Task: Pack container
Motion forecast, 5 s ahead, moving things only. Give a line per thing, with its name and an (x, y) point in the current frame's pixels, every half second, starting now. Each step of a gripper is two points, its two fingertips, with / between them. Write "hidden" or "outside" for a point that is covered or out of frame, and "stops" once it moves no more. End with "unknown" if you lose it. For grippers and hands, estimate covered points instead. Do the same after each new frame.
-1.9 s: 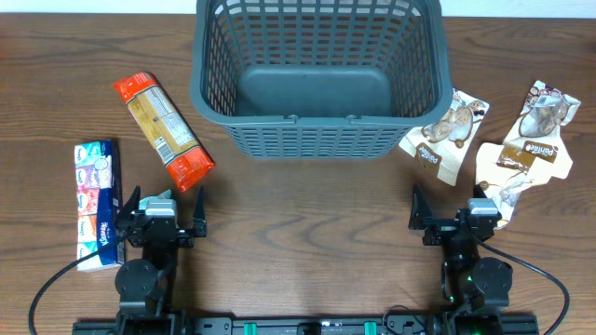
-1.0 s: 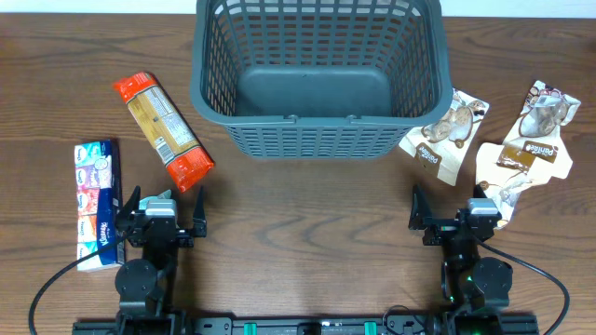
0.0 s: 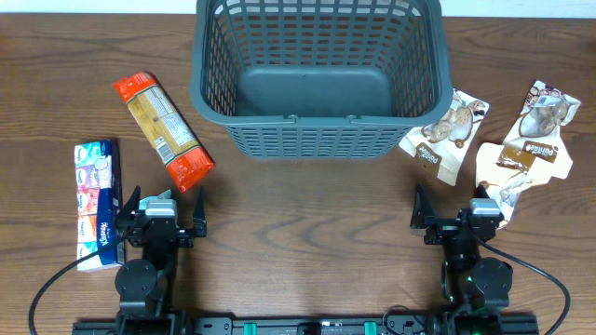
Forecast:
cream and brown snack pouch: (506, 182) (506, 182) (506, 182) (506, 182) (506, 182) (506, 182) (506, 182) (503, 185) (497, 185) (493, 184) (538, 89)
robot's right gripper: (425, 186)/(474, 188) (425, 186)/(473, 188) (460, 176)/(521, 181) (512, 167)/(578, 192) (527, 142)/(580, 170) (520, 158)/(558, 189) (497, 174)/(535, 200) (478, 170)/(516, 188) (480, 178)/(501, 188) (485, 181)/(488, 183) (556, 62)/(559, 63)

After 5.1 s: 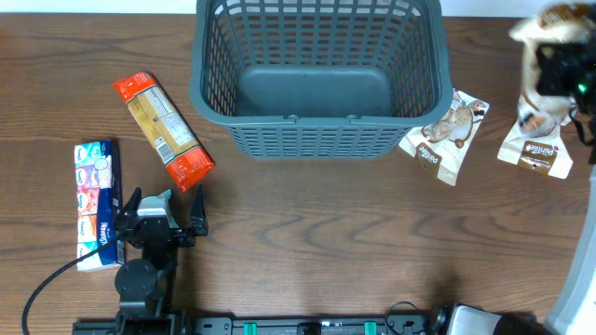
cream and brown snack pouch: (549, 65) (389, 40) (354, 83) (328, 100) stops
cream and brown snack pouch: (445, 136) (445, 136) (445, 136) (445, 136) (445, 136) (445, 136) (445, 136) (445, 135) (445, 131) (459, 104) (514, 39)
robot's right gripper: (539, 39)/(541, 39) (362, 26)/(362, 26) (331, 91)/(331, 91) (323, 117)/(335, 81) outside (477, 24)/(521, 45) (447, 75)/(485, 95) (432, 108)/(469, 125) (443, 122)/(447, 124) (454, 86)/(454, 87) outside

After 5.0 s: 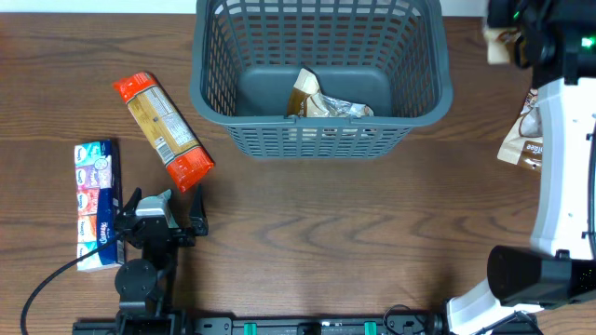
cream and brown snack pouch: (514, 39) (377, 47) (354, 81) (344, 97) (340, 99) stops
cream and brown snack pouch: (540, 130) (540, 130) (540, 130) (540, 130) (540, 130) (540, 130) (540, 130) (538, 130) (533, 128) (527, 127) (527, 86)
robot's right gripper: outside (364, 45)/(364, 44) (342, 92)/(342, 92) (339, 112)/(345, 89) outside outside (562, 104)/outside (528, 123)/(566, 138) (521, 130)/(554, 143) (528, 136)/(532, 138) (544, 81)/(547, 82)

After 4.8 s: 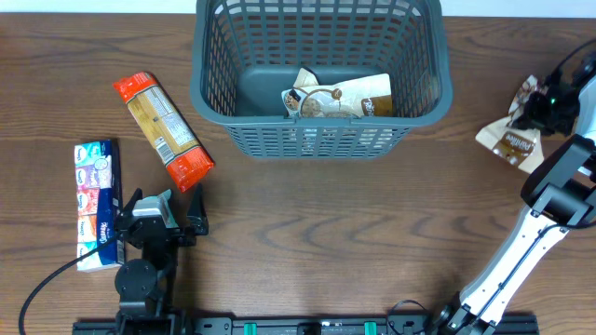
cream and brown snack pouch: (524, 126) (531, 26) (434, 45) (337, 63) (278, 83) (277, 96) stops
robot's left gripper: (142, 191)/(192, 188) (142, 191)/(192, 188) (142, 191)/(192, 188) (142, 191)/(192, 188) (142, 192)/(192, 187) (142, 192)/(192, 187) (142, 192)/(192, 187) (141, 199)/(189, 191) (98, 158)/(156, 141) (95, 125)/(153, 106) (107, 139)/(150, 112)
robot's right gripper: (526, 122)/(528, 124) outside outside (295, 51)/(295, 48) (278, 88)/(278, 85) (287, 110)/(284, 85) (283, 107)/(285, 62) outside (486, 34)/(538, 29) (469, 60)/(515, 57) (453, 91)/(493, 91)

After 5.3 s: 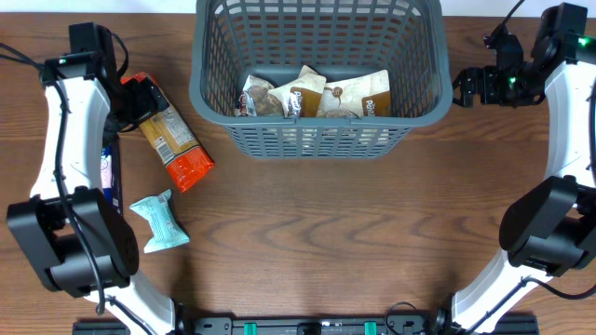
orange spaghetti packet: (163, 131) (163, 131) (165, 131) (164, 130) (161, 127) (156, 117) (142, 54) (232, 28) (271, 47) (297, 77) (308, 95)
robot's left gripper: (119, 135)/(159, 109) (132, 136)/(168, 111) (146, 147)/(182, 127) (150, 143)/(181, 127) (162, 131)/(164, 130) (149, 121)/(152, 119) (140, 41)/(144, 41) (246, 10)/(249, 15) (293, 44)/(295, 47) (300, 65)/(304, 77) (293, 45)/(311, 88)

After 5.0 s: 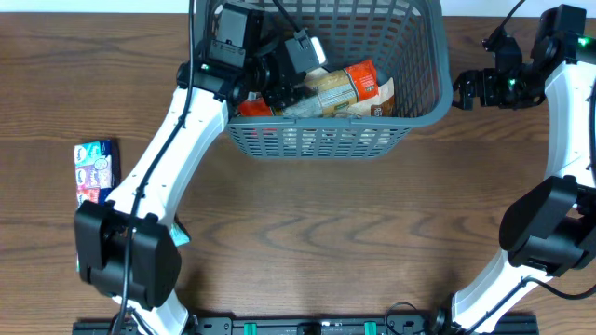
Kleenex tissue multipack: (99, 205) (99, 205) (99, 205) (99, 205) (99, 205) (99, 205) (99, 205) (99, 205) (99, 205) (103, 203) (110, 183)
robot's left gripper: (293, 45)/(311, 88) (169, 11)/(226, 43) (66, 128)/(129, 119) (73, 196)/(125, 174) (50, 207)/(102, 187) (63, 209)/(111, 193) (73, 206)/(120, 192) (80, 208)/(124, 195) (87, 211)/(125, 200) (100, 208)/(112, 203) (111, 192)/(123, 187)

